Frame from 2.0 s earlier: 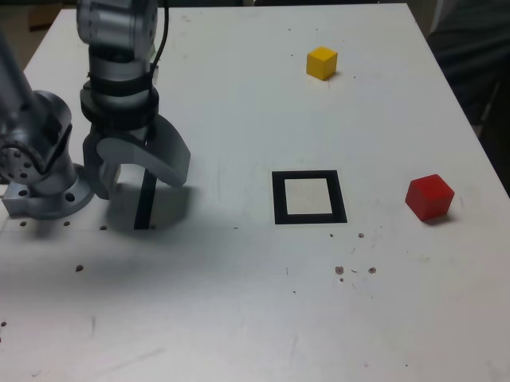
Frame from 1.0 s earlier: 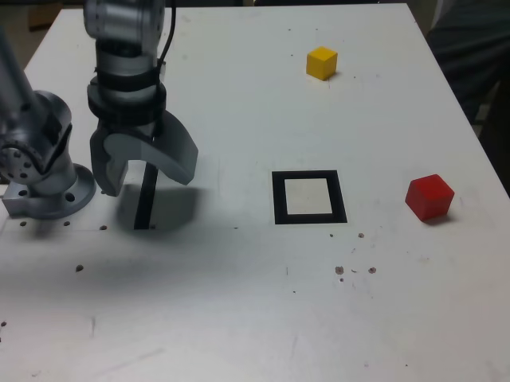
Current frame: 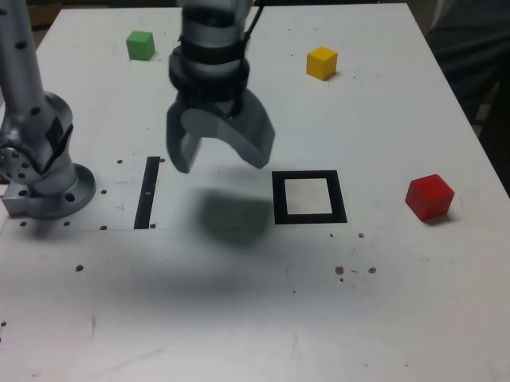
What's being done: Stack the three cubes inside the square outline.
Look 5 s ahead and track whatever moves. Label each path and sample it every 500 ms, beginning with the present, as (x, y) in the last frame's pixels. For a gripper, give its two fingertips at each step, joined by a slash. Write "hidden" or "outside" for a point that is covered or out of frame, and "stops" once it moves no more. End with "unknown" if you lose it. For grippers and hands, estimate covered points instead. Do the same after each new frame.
red cube: (430, 197) (430, 197) (430, 197) (430, 197) (430, 197) (430, 197) (430, 197) (430, 197) (427, 197) (414, 194) (374, 177)
gripper: (261, 182)/(192, 163) (303, 176)/(233, 151) (369, 188)/(297, 154) (428, 185)/(355, 149) (450, 203)/(383, 159) (447, 216)/(396, 161) (455, 231)/(406, 177) (452, 240)/(410, 191) (432, 216)/(414, 195) (430, 217)/(412, 196) (406, 195)/(383, 176)

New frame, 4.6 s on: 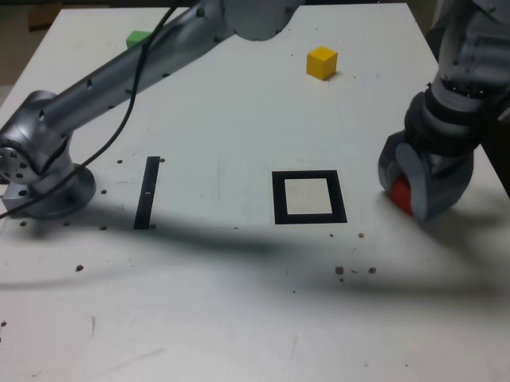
red cube: (411, 193) (365, 173) (325, 158) (311, 169) (303, 176) (305, 178) (307, 183) stops
gripper: (426, 216)/(408, 195) (397, 188)/(373, 171) (335, 174)/(308, 162) (323, 186)/(294, 180) (317, 187)/(290, 183) (327, 193)/(290, 188) (353, 197)/(286, 189) (335, 151)/(269, 145) (332, 110)/(270, 102) (343, 74)/(285, 63) (354, 60)/(300, 48)

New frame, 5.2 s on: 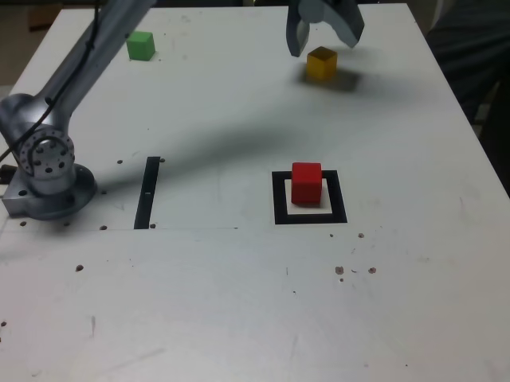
yellow cube: (322, 63) (322, 63) (322, 63) (318, 62) (315, 61) (312, 59) (308, 55) (296, 60) (284, 89) (289, 122) (297, 146)
gripper: (359, 62)/(307, 51) (350, 68)/(305, 45) (346, 70)/(304, 44) (336, 85)/(304, 62) (316, 75)/(303, 64) (318, 76)/(305, 67) (313, 72)/(298, 63) (303, 75)/(285, 67) (292, 112)/(272, 105) (298, 138)/(275, 132) (307, 166)/(284, 160)

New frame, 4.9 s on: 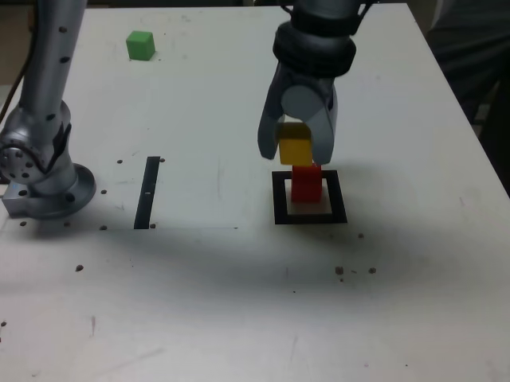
yellow cube: (296, 144) (301, 152) (305, 159) stops
gripper: (305, 163)/(282, 156) (313, 175)/(290, 168) (355, 184)/(286, 164) (354, 171)/(283, 154) (314, 129)/(244, 118) (275, 95)/(209, 85) (241, 71)/(178, 61) (215, 36)/(155, 26) (191, 15)/(134, 4) (177, 18)/(123, 5) (168, 43)/(118, 28)

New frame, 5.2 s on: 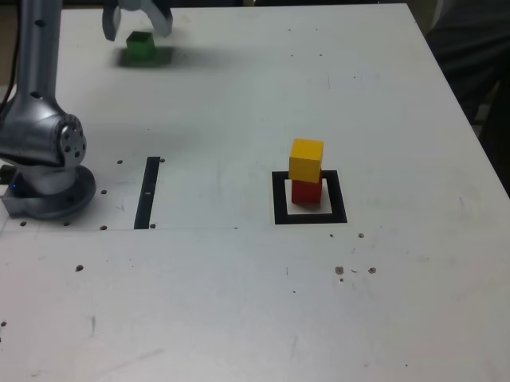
green cube: (140, 45) (138, 46) (137, 46) (135, 46) (161, 54) (186, 61) (210, 67) (223, 70) (243, 81) (264, 98) (281, 117)
gripper: (167, 51)/(118, 35) (156, 63)/(119, 50) (141, 60)/(124, 55) (144, 61)/(127, 55) (169, 65)/(152, 60) (198, 70)/(179, 65) (220, 87)/(201, 80) (230, 95)/(211, 85) (249, 94)/(228, 83) (274, 120)/(251, 110) (293, 139)/(270, 127)

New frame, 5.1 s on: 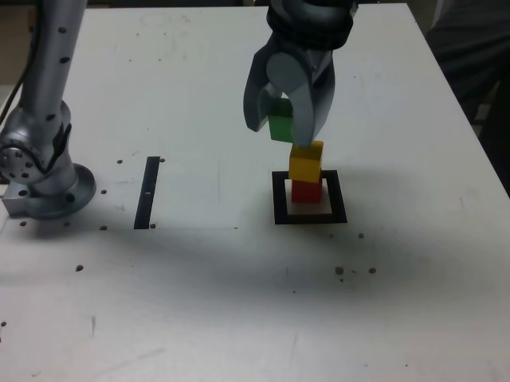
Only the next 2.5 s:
green cube: (284, 121) (292, 125) (303, 131) (316, 137) stops
gripper: (294, 144)/(271, 132) (302, 148)/(279, 137) (336, 163)/(286, 139) (356, 169)/(286, 136) (345, 147)/(273, 116) (289, 134)/(217, 108)

